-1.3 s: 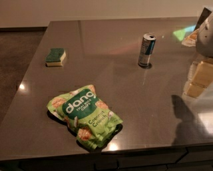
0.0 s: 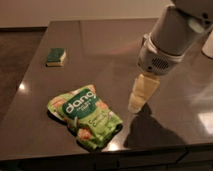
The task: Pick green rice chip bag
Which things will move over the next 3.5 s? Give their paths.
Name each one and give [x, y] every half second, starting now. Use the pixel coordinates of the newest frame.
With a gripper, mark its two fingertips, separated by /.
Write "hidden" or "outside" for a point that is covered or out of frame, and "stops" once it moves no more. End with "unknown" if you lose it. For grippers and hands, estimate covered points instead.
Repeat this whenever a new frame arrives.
green rice chip bag: [85, 115] [85, 115] [85, 115] [85, 115] [85, 115] [86, 110] [92, 101] [95, 90]
robot gripper: [133, 111]/[141, 55] [114, 122]/[123, 66] [101, 131]/[110, 78] [93, 136]/[101, 91] [89, 138]/[96, 106] [91, 129]/[95, 111] [96, 117]/[98, 104] [100, 105]/[103, 93]

